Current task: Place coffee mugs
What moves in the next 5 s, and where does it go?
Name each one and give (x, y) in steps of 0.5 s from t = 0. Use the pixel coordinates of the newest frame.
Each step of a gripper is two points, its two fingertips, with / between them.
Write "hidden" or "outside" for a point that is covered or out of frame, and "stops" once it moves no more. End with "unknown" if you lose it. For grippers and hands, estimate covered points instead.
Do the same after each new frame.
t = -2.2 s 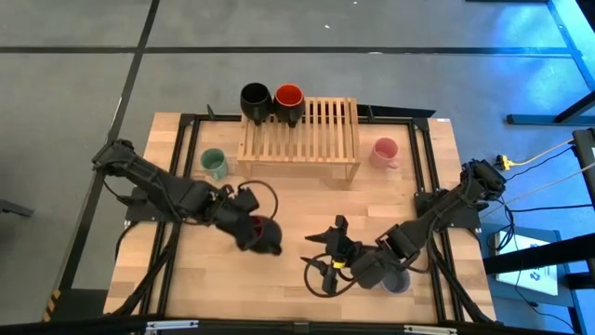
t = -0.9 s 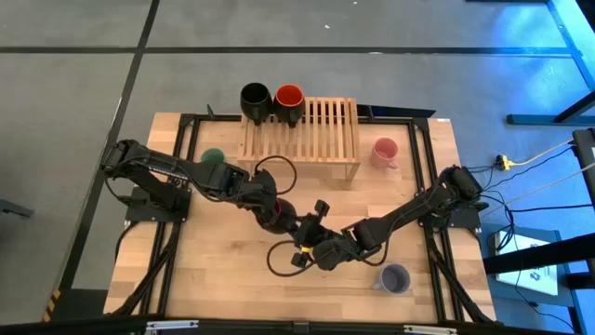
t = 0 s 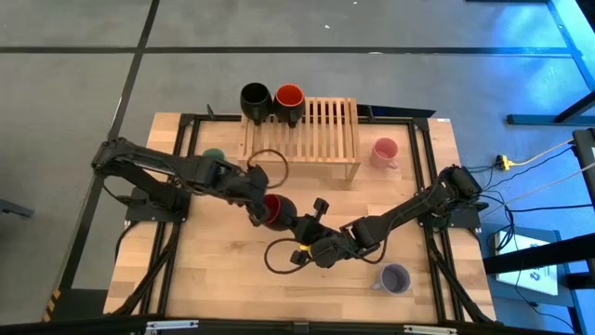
black mug with red interior: (278, 212) (301, 163) (319, 120) (326, 106) (322, 104) stops
robot's left gripper: (262, 197)/(266, 203) (238, 179)/(239, 186) (219, 166)/(219, 174) (215, 162)/(215, 171) (216, 162)/(215, 170) (216, 160)/(216, 168) (216, 160)/(216, 168) (216, 160)/(216, 168) (216, 159)/(216, 167) (218, 159)/(219, 168) (221, 161)/(222, 170)
robot's right gripper: (285, 222)/(286, 219) (304, 183)/(306, 181) (323, 129)/(326, 128) (328, 114)/(331, 114) (324, 112)/(327, 111) (322, 110)/(324, 109) (316, 115)/(323, 112) (315, 117)/(327, 111) (330, 147)/(340, 139) (353, 227)/(361, 220) (370, 280)/(383, 276)

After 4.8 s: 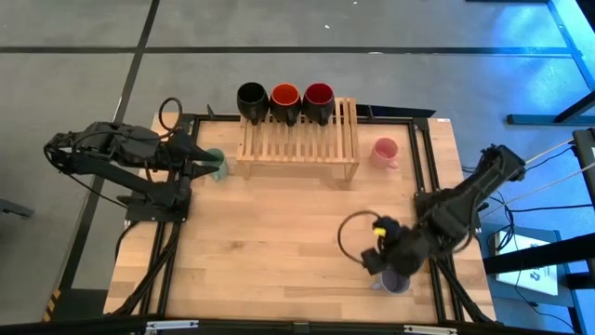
lavender mug: (394, 278) hidden hidden hidden hidden hidden hidden (345, 228) (345, 228) (345, 228) (342, 222)
robot's right gripper: (362, 265)/(373, 261) (374, 283)/(387, 280) (374, 277)/(387, 275) (377, 274)/(378, 274) (351, 261)/(351, 261) (336, 239)/(336, 238) (335, 241)/(344, 233) (333, 266)/(344, 260) (337, 249)/(350, 246) (336, 246)/(345, 244) (336, 244)/(338, 244)

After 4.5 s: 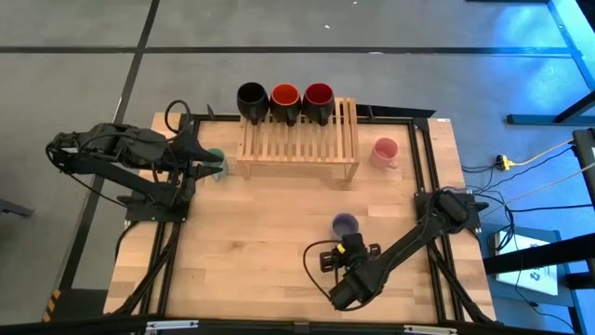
lavender mug: (345, 228) (342, 222) (340, 216) (334, 194) (327, 169) (320, 143) stops
robot's right gripper: (336, 246)/(345, 244) (336, 244)/(338, 244) (336, 239)/(337, 239) (322, 201)/(324, 201) (321, 166)/(322, 166) (318, 155)/(319, 155) (315, 154)/(319, 154) (315, 154)/(326, 151) (318, 154)/(335, 149) (354, 151)/(371, 148) (391, 164)/(405, 163)

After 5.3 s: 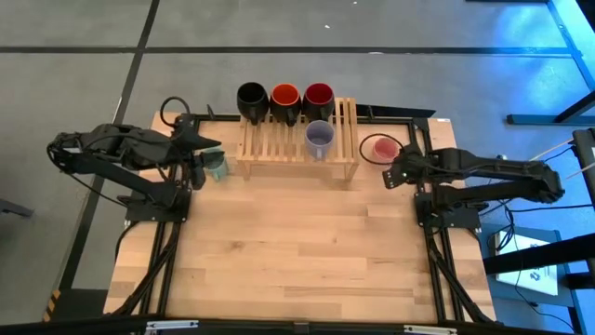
pink mug: (384, 154) (384, 154) (384, 154) (384, 154) (386, 151) (394, 150) (382, 176) (329, 196) (312, 198) (296, 199) (285, 204)
robot's right gripper: (391, 173)/(404, 169) (392, 169)/(404, 164) (391, 169)/(402, 163) (390, 169)/(395, 166) (393, 164)/(394, 164) (402, 165)/(403, 165) (389, 195)/(390, 195) (337, 215)/(338, 214) (294, 196)/(295, 195) (288, 173)/(289, 172) (293, 226)/(294, 225)

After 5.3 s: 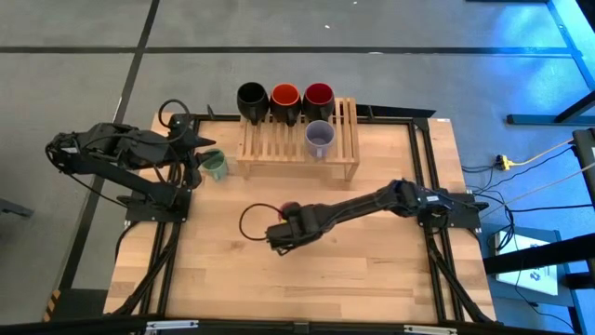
pink mug: (291, 215) (291, 215) (291, 215) (291, 215) (291, 215) (289, 214) (286, 203) (282, 179) (282, 154) (285, 142) (287, 139)
robot's right gripper: (300, 235)/(301, 234) (297, 233)/(299, 232) (290, 243)/(303, 232) (288, 252)/(300, 242) (295, 237)/(305, 230) (290, 231)/(295, 227) (286, 228)/(287, 227) (281, 203)/(282, 202) (284, 168)/(285, 168) (286, 156)/(287, 156) (285, 153)/(289, 152)

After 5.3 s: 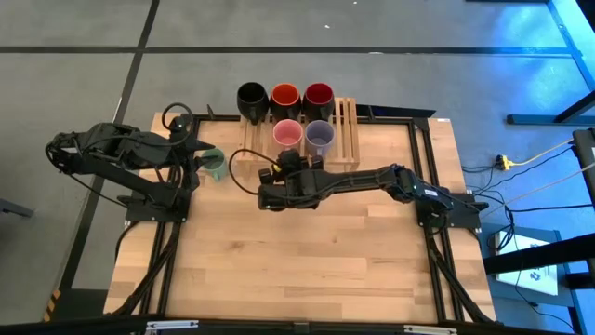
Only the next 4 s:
green mug: (215, 163) (215, 163) (215, 163) (215, 163) hidden hidden hidden hidden (213, 142)
robot's left gripper: (216, 148)/(219, 157) (216, 148)/(219, 157) (222, 162)/(224, 170) (218, 178)/(223, 183) (213, 164)/(217, 170) (217, 167)/(221, 173) (219, 170)/(221, 172) (214, 168)/(215, 169) (215, 150)/(215, 150)
robot's right gripper: (282, 154)/(292, 152) (283, 167)/(296, 163) (294, 245)/(302, 234) (330, 267)/(336, 256) (332, 270)/(340, 260) (332, 269)/(339, 259) (332, 268)/(339, 258) (333, 266)/(340, 256) (332, 262)/(340, 252)

